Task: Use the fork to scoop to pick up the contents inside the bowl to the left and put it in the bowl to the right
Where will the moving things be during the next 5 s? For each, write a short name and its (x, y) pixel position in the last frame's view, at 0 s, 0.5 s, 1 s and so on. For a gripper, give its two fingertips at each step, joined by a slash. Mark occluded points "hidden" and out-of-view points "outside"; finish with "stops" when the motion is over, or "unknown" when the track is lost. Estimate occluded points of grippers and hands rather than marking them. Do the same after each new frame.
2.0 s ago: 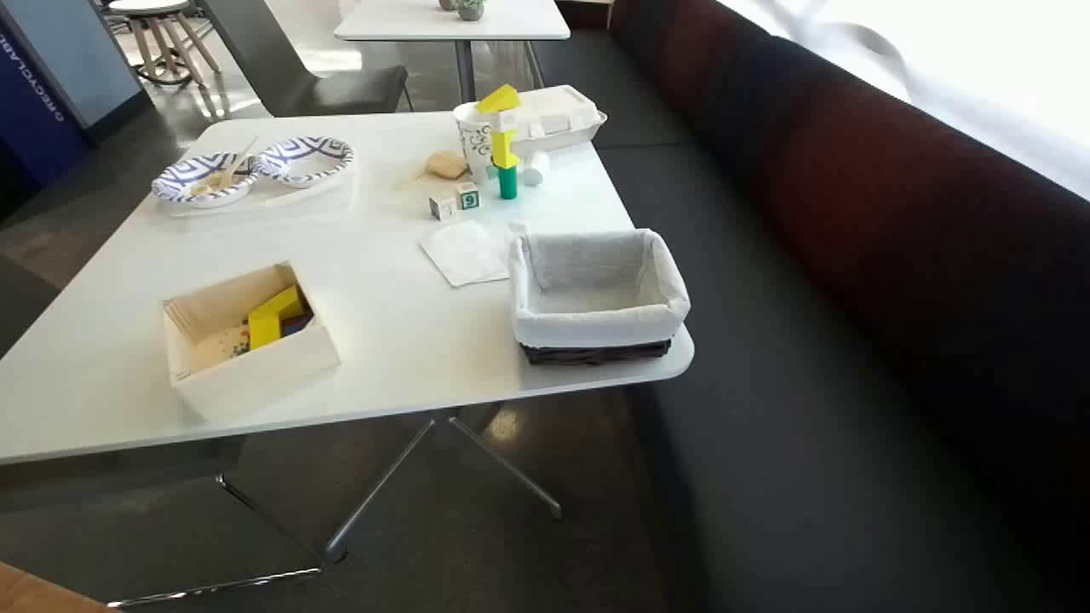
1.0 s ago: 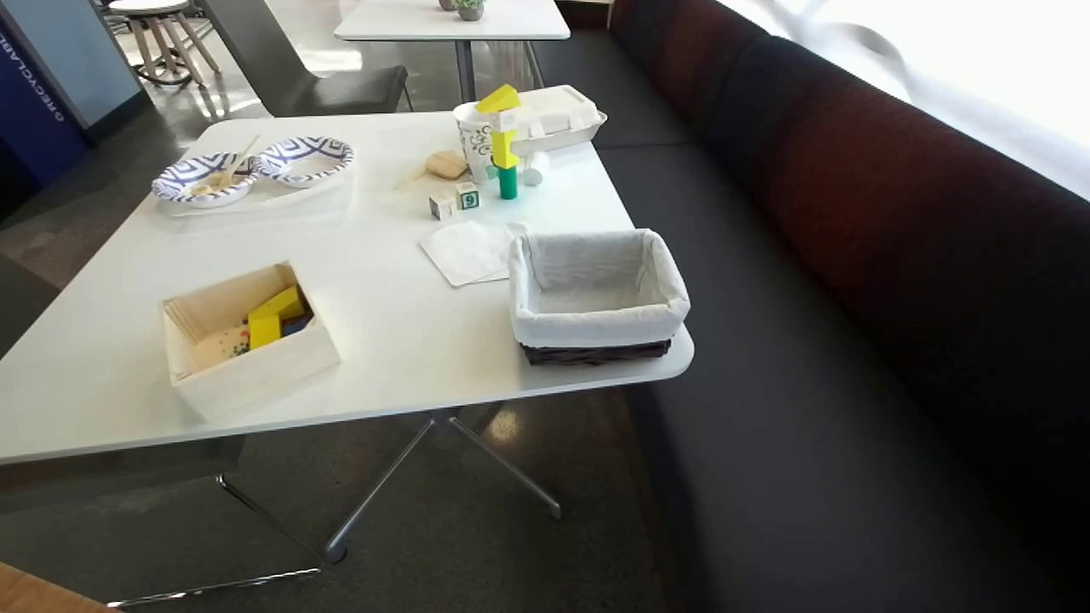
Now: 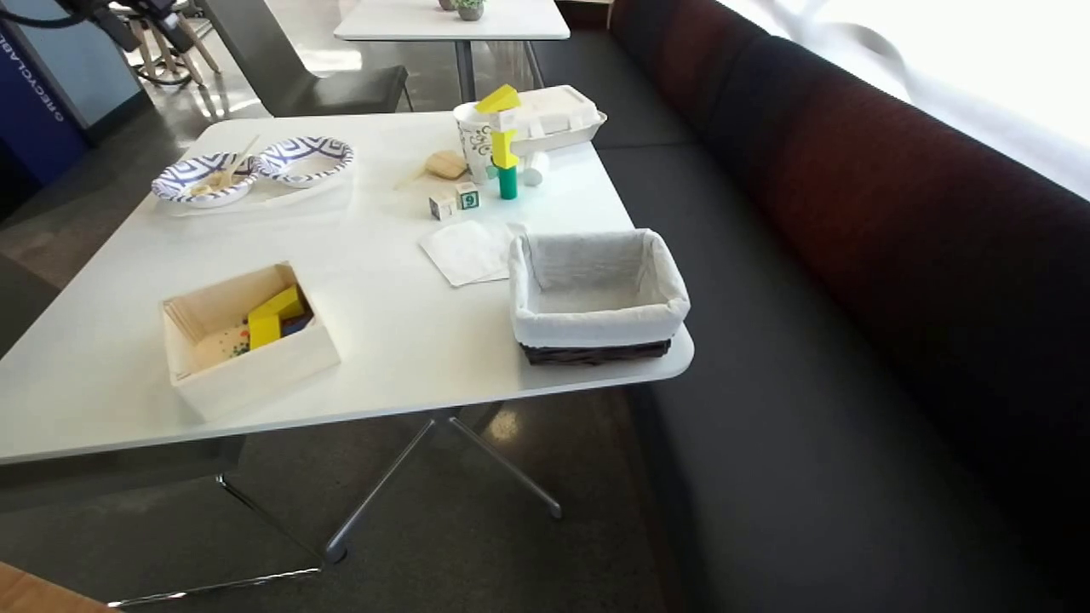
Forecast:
gripper: (188, 47)/(138, 46) (225, 57)/(183, 55) (224, 58)/(180, 55) (225, 114)/(180, 103) (247, 132)/(214, 120) (259, 141)/(240, 135) (262, 142)/(242, 136) (254, 133)/(231, 127) (257, 134)/(233, 131) (264, 137)/(239, 137) (265, 143)/(253, 142)

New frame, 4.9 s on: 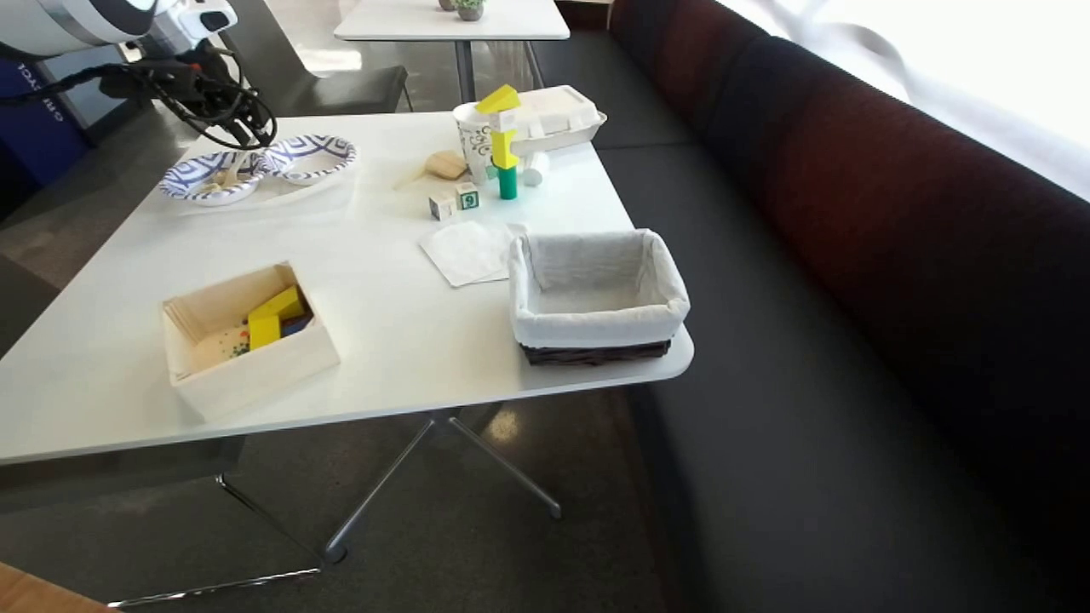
cream plastic fork: (238, 160) (235, 159) (230, 141) (227, 134) (228, 123) (229, 110) (230, 101) (233, 112) (229, 102) stops
gripper: (267, 142)/(246, 142) (258, 138)/(252, 137) (253, 118)/(247, 117) (251, 107)/(245, 106) (249, 103)/(243, 102) (244, 73)/(238, 72) (253, 70)/(247, 69) (252, 81)/(247, 80) (247, 59)/(242, 57) (241, 69)/(236, 67) (239, 73)/(234, 72)

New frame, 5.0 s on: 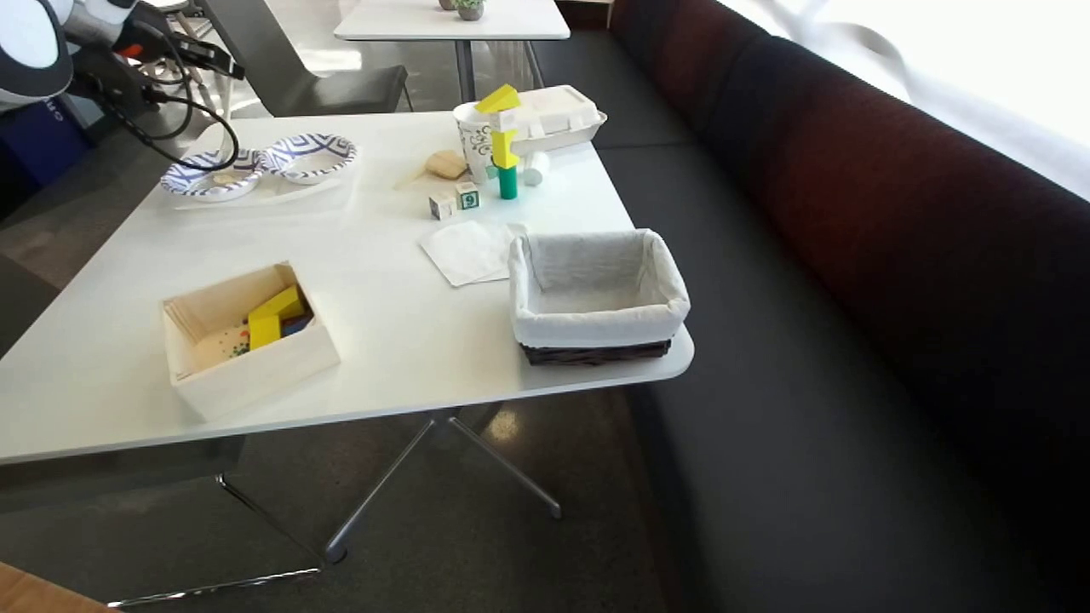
cream plastic fork: (225, 107) (227, 118) (227, 126) (225, 137) (224, 146) (224, 146) (228, 134) (226, 126) (218, 124) (219, 118) (218, 112)
gripper: (239, 73)/(234, 72) (239, 82)/(234, 80) (238, 88)/(233, 87) (238, 96)/(233, 94) (239, 111)/(233, 109) (243, 112)/(237, 110) (245, 92)/(240, 90) (248, 92)/(242, 90) (222, 82)/(217, 81) (219, 67)/(215, 66) (223, 65)/(219, 65)

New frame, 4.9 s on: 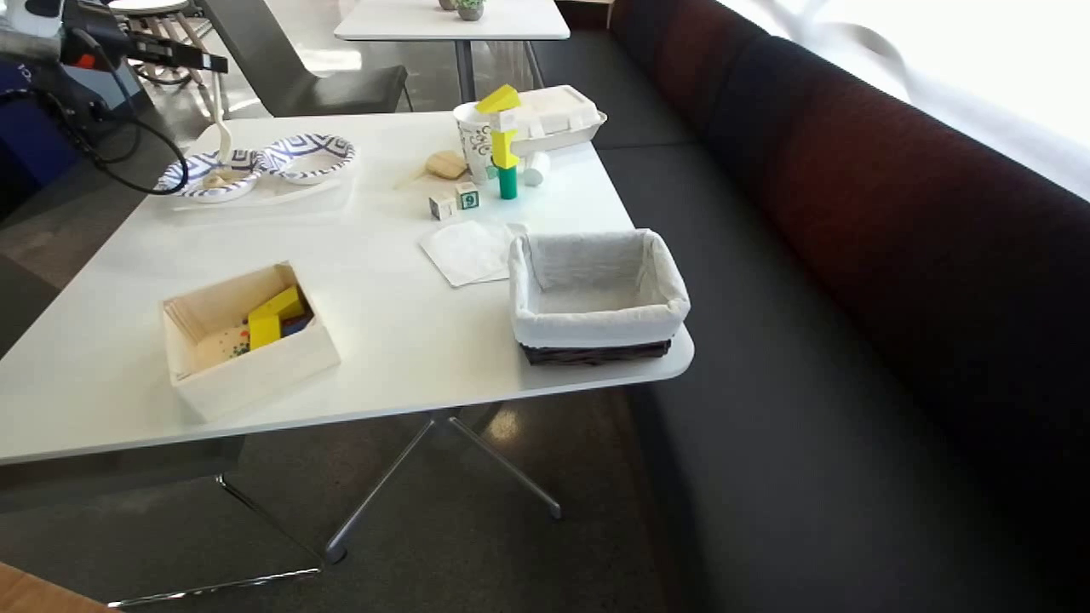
cream plastic fork: (220, 112) (210, 111) (208, 112) (203, 115) (195, 113) (197, 104) (196, 105) (196, 106) (199, 107) hidden hidden
gripper: (223, 65)/(219, 65) (214, 67)/(210, 66) (220, 71)/(215, 70) (197, 66)/(191, 66) (188, 76)/(181, 76) (183, 66)/(175, 67) (173, 64)/(165, 65) (157, 67)/(149, 68) (168, 64)/(160, 65) (176, 73)/(168, 74) (180, 85)/(172, 86)

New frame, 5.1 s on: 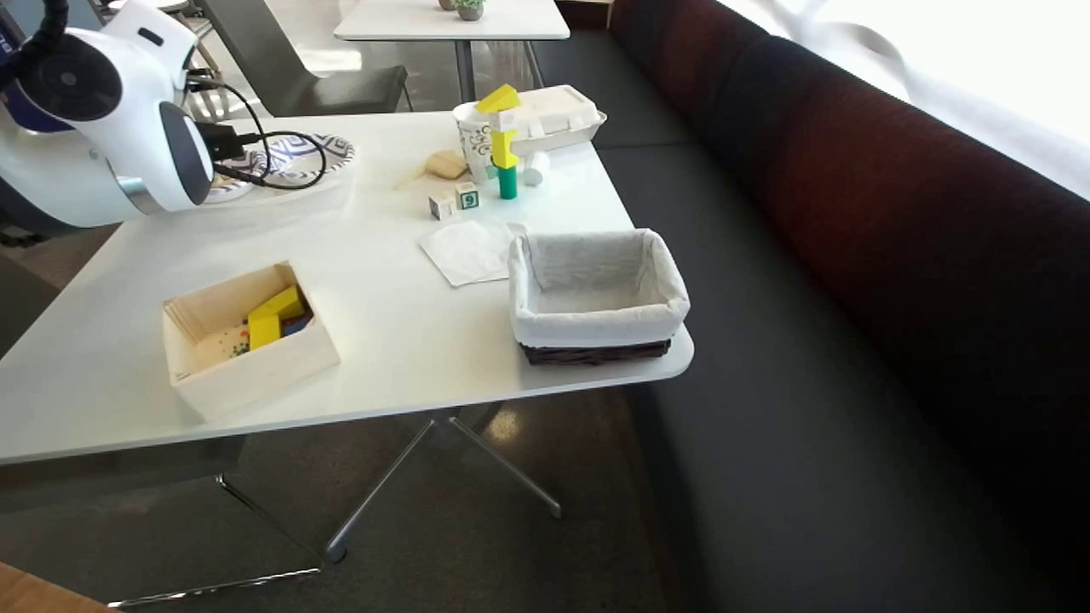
gripper: (180, 85)/(172, 86) (176, 79)/(167, 80) (166, 72)/(158, 73) (174, 77)/(166, 78) (173, 71)/(165, 72) (179, 85)/(170, 86) (180, 93)/(172, 94) (186, 104)/(178, 105) (188, 109)/(180, 109) (182, 91)/(174, 92) (204, 57)/(196, 58)

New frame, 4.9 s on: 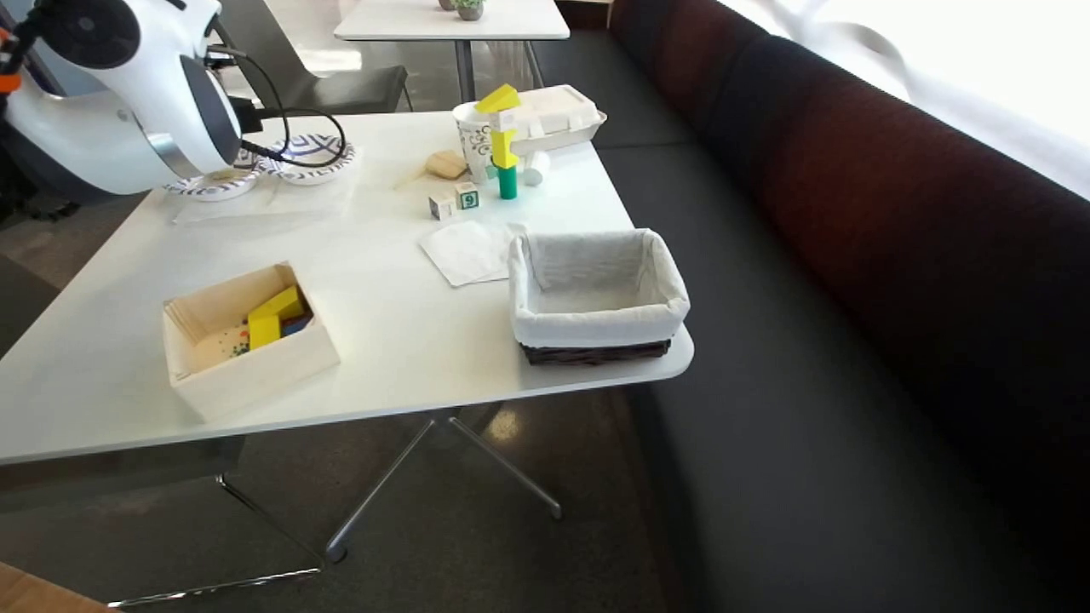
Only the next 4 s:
cream plastic fork: hidden (259, 78) (274, 85) (291, 93) (304, 101) (306, 111) (308, 121) stops
pale food piece: hidden (262, 116) (277, 123) (293, 131) (305, 139) (308, 149) (310, 158) stops
gripper: (201, 65)/(193, 65) (237, 19)/(230, 20) (270, 52)/(263, 52) (288, 56)/(281, 57) (293, 55)/(286, 56) (294, 63)/(287, 64) (300, 83)/(293, 84) (311, 87)/(279, 90) (335, 63)/(281, 64)

